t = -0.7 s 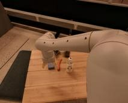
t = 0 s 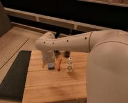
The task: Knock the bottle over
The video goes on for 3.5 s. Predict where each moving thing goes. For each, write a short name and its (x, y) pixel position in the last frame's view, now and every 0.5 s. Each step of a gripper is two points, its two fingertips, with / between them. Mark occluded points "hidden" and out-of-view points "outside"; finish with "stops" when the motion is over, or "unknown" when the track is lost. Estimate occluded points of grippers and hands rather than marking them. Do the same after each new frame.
small white bottle: (70, 65) (70, 65) (70, 65) (70, 65) (70, 65) (70, 65) (70, 65) (69, 62)
robot's right gripper: (45, 68)/(57, 66) (45, 68)/(57, 66) (45, 68)/(57, 66) (46, 69)/(58, 68) (53, 71)/(65, 71) (59, 71)/(71, 72) (59, 69)/(70, 68) (57, 62)/(68, 59)

